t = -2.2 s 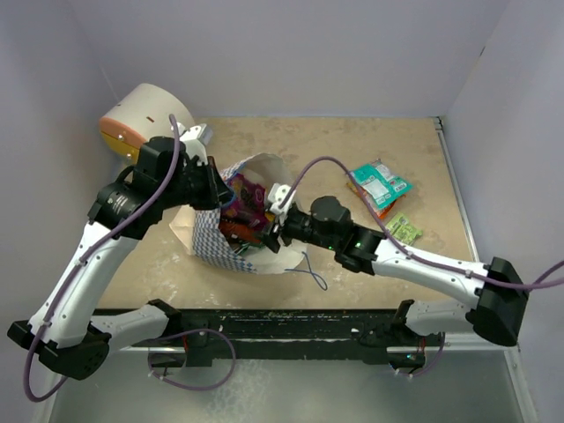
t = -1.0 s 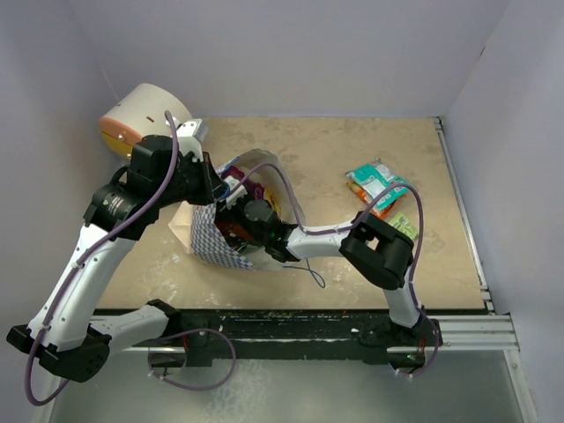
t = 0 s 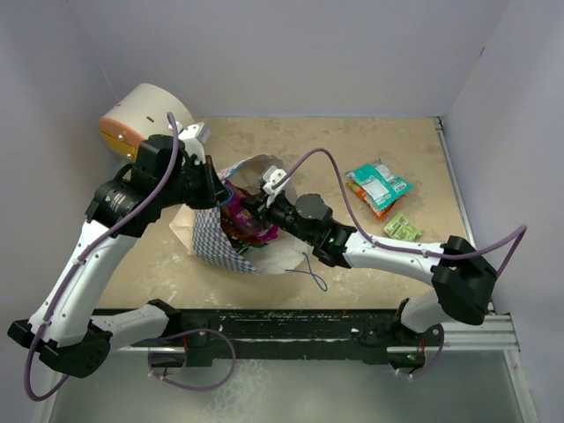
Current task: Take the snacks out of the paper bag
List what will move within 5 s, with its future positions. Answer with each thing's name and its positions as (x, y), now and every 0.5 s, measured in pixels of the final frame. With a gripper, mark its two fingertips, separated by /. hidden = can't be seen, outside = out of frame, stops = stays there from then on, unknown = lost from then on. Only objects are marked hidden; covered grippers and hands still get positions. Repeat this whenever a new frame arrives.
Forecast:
blue checkered paper bag: (240, 217) (240, 218) (241, 217) (240, 215) (240, 214) (240, 213) (239, 212) (239, 212) (240, 214) (243, 220) (245, 227)
purple snack bag: (248, 214) (277, 206) (329, 187) (400, 156) (394, 163) (391, 167) (381, 164) (379, 163) (373, 160) stops
teal snack packet: (379, 183) (379, 183) (379, 183) (379, 184) (378, 187) hidden hidden hidden hidden (363, 165) (363, 165)
robot's left gripper: (231, 195)/(231, 195) (227, 202)/(227, 202) (220, 199)/(220, 199) (220, 197)/(220, 197) (219, 193)/(219, 193) (219, 191)/(219, 191) (218, 190)/(218, 190) (218, 191)/(218, 191) (215, 201)/(215, 201) (224, 211)/(224, 211) (229, 212)/(229, 212)
robot's right gripper: (240, 200)/(240, 200) (271, 192)/(271, 192) (327, 157)/(327, 157) (413, 140)/(413, 140) (396, 149)/(396, 149) (365, 158)/(365, 158) (350, 164)/(350, 164) (346, 168)/(363, 159) (322, 166)/(343, 153) (273, 214)/(284, 194) (252, 247)/(257, 238)

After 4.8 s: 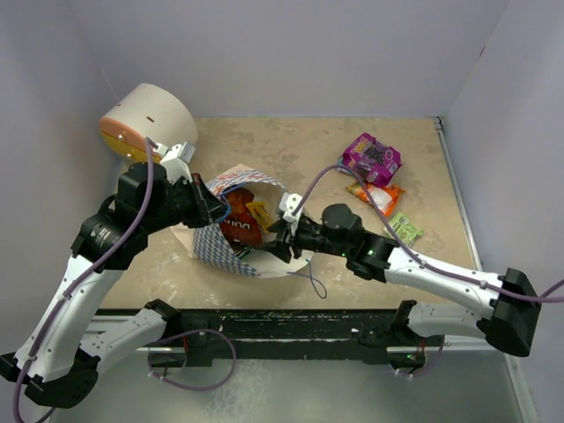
blue checkered paper bag: (242, 223) (251, 234) (249, 235) (248, 236) (246, 236) (244, 234) (240, 228) (240, 227) (239, 224) (238, 218) (241, 229)
red Doritos bag: (239, 219) (238, 227) (235, 228) (236, 226) (236, 224) (243, 220) (273, 211) (367, 171) hidden (353, 235) (342, 226)
brown chip bag: hidden hidden (227, 243) (226, 242) (226, 241) (225, 237) (222, 229) (225, 222) (225, 221) (226, 220) (228, 226)
green REAL crisps bag: (235, 235) hidden (234, 247) (235, 246) (236, 246) (236, 245) (236, 242) stops
yellow candy packet: (260, 216) (265, 225) (265, 224) hidden hidden hidden hidden (266, 228) (266, 228) (264, 226) (261, 224)
robot's left gripper: (231, 209)/(231, 209) (225, 221)/(225, 221) (226, 226)/(226, 226) (227, 222)/(227, 222) (223, 224)/(223, 224) (219, 218)/(219, 218) (223, 204)/(223, 204) (221, 204)/(221, 204) (219, 204)/(219, 204) (220, 208)/(220, 208) (232, 206)/(232, 206)
robot's right gripper: (260, 244)/(266, 229) (229, 276)/(233, 264) (232, 251)/(246, 231) (235, 240)/(245, 224) (235, 233)/(239, 226) (242, 223)/(242, 223) (279, 216)/(279, 216) (376, 166)/(376, 166) (355, 192)/(355, 192) (348, 212)/(348, 212) (314, 189)/(344, 195)

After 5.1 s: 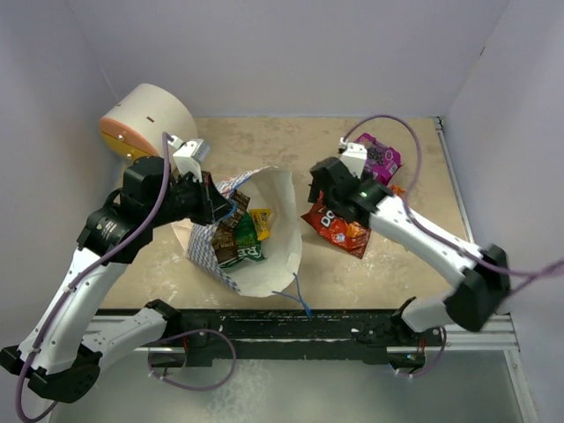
blue checkered paper bag: (242, 232) (244, 236) (244, 236) (243, 235) (240, 230) (235, 227) (232, 232) (230, 238) (227, 234) (222, 236) (218, 241)
brown chip bag: (228, 228) (232, 229) (232, 229) (232, 229) (228, 230) (229, 232) (238, 235) (250, 236) (281, 231) (320, 213) (344, 201)
green REAL crisps bag: (239, 240) (240, 241) (239, 242) (238, 242) (235, 240) hidden hidden (220, 246) (218, 241) (213, 244) (210, 247)
yellow candy packet: (260, 223) (260, 223) (260, 223) (259, 222) (259, 221) hidden hidden hidden (245, 226) (237, 227) (231, 229)
robot's left gripper: (236, 207)/(236, 207) (239, 207)/(239, 207) (237, 215)/(237, 215) (236, 212)/(236, 212) (239, 208)/(239, 208) (233, 207)/(233, 207) (214, 200)/(214, 200) (210, 195)/(210, 195) (205, 203)/(205, 203) (191, 210)/(191, 210) (198, 207)/(198, 207)
robot's right gripper: (319, 192)/(350, 198) (312, 211)/(337, 197) (245, 245)/(267, 224) (214, 226)/(242, 221) (198, 210)/(219, 212) (205, 214)/(206, 214) (215, 224)/(215, 224) (236, 217)/(236, 217) (271, 215)/(271, 215) (338, 195)/(338, 195) (348, 188)/(348, 188)

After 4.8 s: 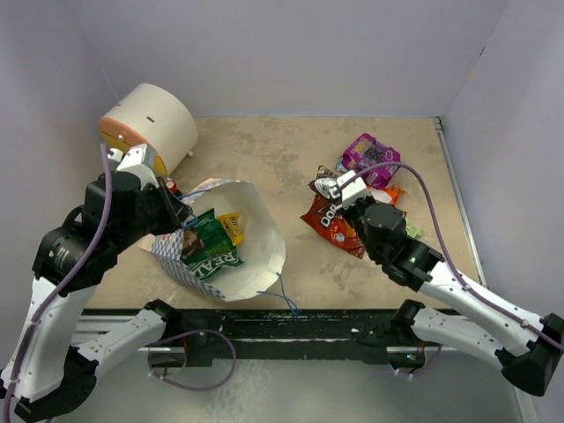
blue checkered paper bag: (218, 240) (219, 242) (220, 245) (220, 245) (220, 245) (223, 245) (220, 246) (220, 250) (220, 251) (220, 251) (222, 240)
brown chip bag: (345, 198) (341, 205) (338, 212) stops
green REAL crisps bag: (210, 246) (212, 249) (214, 251) (214, 251) (213, 252) (211, 255) (208, 257) (206, 260) (206, 260) (208, 259) (207, 253)
robot's left gripper: (192, 208)/(192, 208) (209, 205)/(209, 205) (217, 206)/(217, 206) (216, 209)/(216, 209) (211, 219)/(211, 219) (210, 239)/(210, 239) (206, 241)/(206, 241) (229, 214)/(229, 214) (227, 216)/(227, 216) (223, 223)/(223, 223) (210, 238)/(210, 238)
robot's right gripper: (349, 190)/(349, 190) (334, 194)/(334, 194) (320, 213)/(320, 213) (319, 215)/(330, 197) (302, 222)/(320, 199) (267, 256)/(277, 227) (234, 286)/(242, 257) (212, 310)/(218, 281) (229, 293)/(233, 264) (218, 287)/(213, 261) (210, 258)/(209, 255)

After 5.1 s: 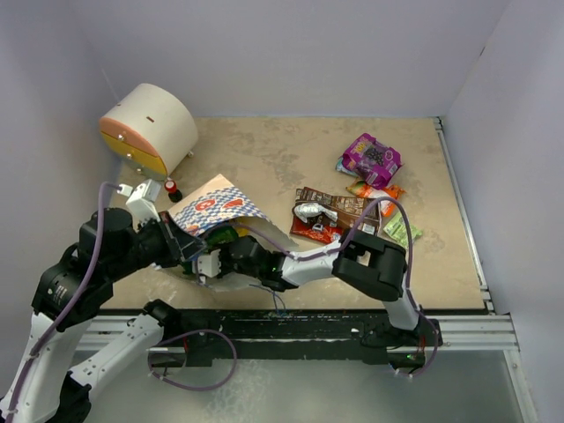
blue checkered paper bag: (223, 236) (214, 241) (215, 245) (212, 244) (212, 244) (213, 244) (217, 245) (221, 242) stops
green REAL crisps bag: (206, 251) (210, 240) (205, 266) (244, 286) (313, 226) (357, 179) (369, 186) (370, 211) (359, 213) (349, 214) (343, 211)
robot's left gripper: (207, 242)/(207, 242) (207, 241)/(207, 241) (210, 237)/(210, 237) (205, 232)/(205, 232) (203, 232)/(203, 232) (200, 231)/(200, 231) (224, 223)/(224, 223) (237, 218)/(237, 218) (233, 217)/(233, 217) (229, 220)/(229, 220) (225, 219)/(225, 219)
robot's right gripper: (213, 246)/(213, 245) (215, 232)/(215, 232) (233, 250)/(233, 250) (271, 260)/(271, 260) (360, 191)/(360, 191) (365, 167)/(365, 167) (380, 180)/(380, 180) (362, 200)/(362, 200) (335, 190)/(335, 190) (334, 190)/(337, 191) (309, 191)/(324, 200)

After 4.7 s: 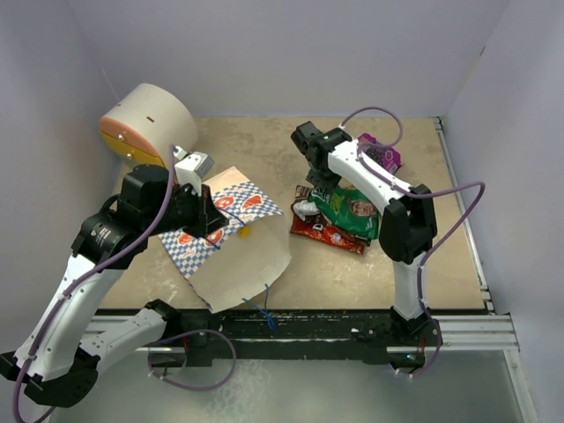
blue checkered paper bag: (224, 241) (223, 238) (223, 237) (224, 238) (224, 238) (223, 237) (221, 233) (219, 227) (214, 229) (206, 236) (204, 236)
yellow candy packet: (243, 226) (242, 225) (241, 224) (242, 225) (242, 226) (242, 225) (236, 215) (232, 203) hidden (219, 221) hidden
robot's left gripper: (228, 220)/(228, 220) (225, 212)/(225, 212) (223, 209)/(223, 209) (224, 217)/(224, 217) (228, 214)/(228, 214) (230, 214)/(230, 214) (229, 202)/(229, 202) (227, 208)/(227, 208) (227, 208)/(227, 208) (223, 207)/(223, 207) (223, 207)/(223, 207)
robot's right gripper: (320, 186)/(330, 191) (300, 191)/(321, 204) (310, 180)/(340, 187) (319, 230)/(344, 225) (265, 281)/(276, 250) (232, 268)/(247, 237) (227, 247)/(248, 225) (231, 225)/(252, 209) (230, 225)/(239, 217) (231, 227)/(234, 224) (216, 240)/(228, 223)

